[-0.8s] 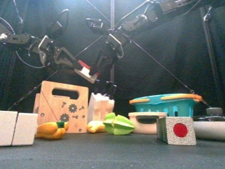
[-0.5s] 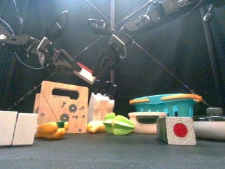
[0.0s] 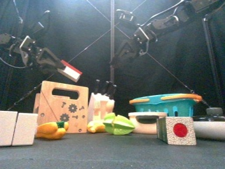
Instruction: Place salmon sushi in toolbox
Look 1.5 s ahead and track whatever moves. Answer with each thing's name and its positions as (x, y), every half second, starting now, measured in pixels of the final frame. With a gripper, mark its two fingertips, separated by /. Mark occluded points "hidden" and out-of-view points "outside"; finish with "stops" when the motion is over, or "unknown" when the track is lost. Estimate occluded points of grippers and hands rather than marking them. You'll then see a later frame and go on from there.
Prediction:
salmon sushi: (70, 71) (63, 83) (61, 91) (59, 100)
left gripper: (65, 68)/(65, 70) (58, 79)/(58, 81) (55, 87)/(56, 89) (53, 95)/(55, 96)
right gripper: (110, 64)/(113, 68) (115, 68)/(117, 72) (116, 69)/(118, 73) (117, 70)/(120, 74)

